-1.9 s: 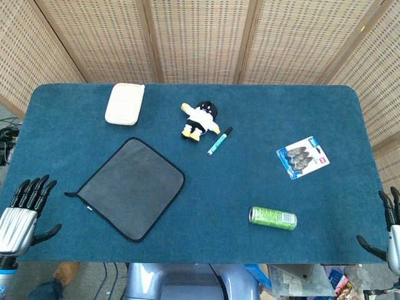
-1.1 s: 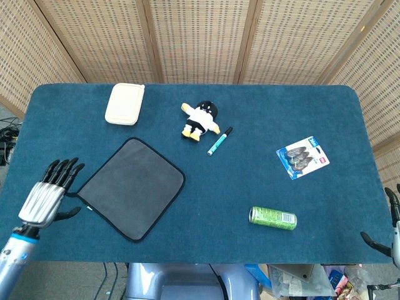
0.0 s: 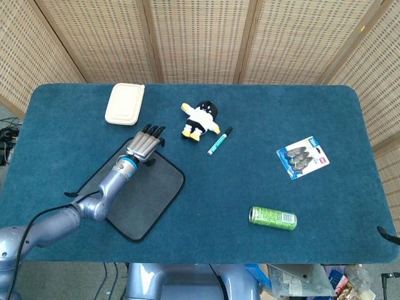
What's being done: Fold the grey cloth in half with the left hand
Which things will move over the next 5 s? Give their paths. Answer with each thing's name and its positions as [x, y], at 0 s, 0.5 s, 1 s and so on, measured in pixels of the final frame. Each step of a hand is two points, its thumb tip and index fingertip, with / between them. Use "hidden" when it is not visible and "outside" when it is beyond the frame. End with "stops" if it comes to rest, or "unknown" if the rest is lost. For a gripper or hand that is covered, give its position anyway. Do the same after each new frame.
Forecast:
grey cloth with green underside: [131, 189] [131, 189] [131, 189] [131, 189] [131, 189] [131, 189] [131, 189] [131, 189] [129, 192] [125, 196] [123, 199]
left robot hand: [154, 160]/[163, 146] [163, 163]/[172, 149] [162, 164]/[170, 151] [160, 164]/[165, 155] [158, 163]/[162, 158] [159, 163]/[161, 159] [159, 163]/[161, 159] [158, 163]/[160, 160] [149, 174]/[151, 171] [130, 190]/[133, 187] [115, 206]/[118, 203]

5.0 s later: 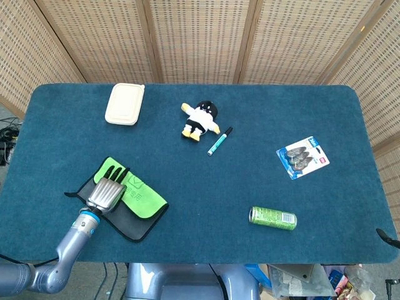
left robot hand: [115, 206]/[118, 203] [110, 213]/[113, 209] [109, 217]/[112, 213] [111, 219]/[114, 215] [111, 219]/[115, 213] [108, 218]/[118, 201] [101, 209]/[114, 178] [97, 195]/[107, 165] [101, 188]/[110, 160] [101, 183]/[108, 155] [95, 180]/[100, 147]
right robot hand: [377, 229]/[399, 187] [377, 229]/[399, 187] [377, 230]/[399, 187] [377, 230]/[399, 187] [376, 230]/[399, 187] [376, 230]/[399, 187] [375, 230]/[399, 187] [373, 231]/[399, 187] [371, 230]/[399, 187] stops

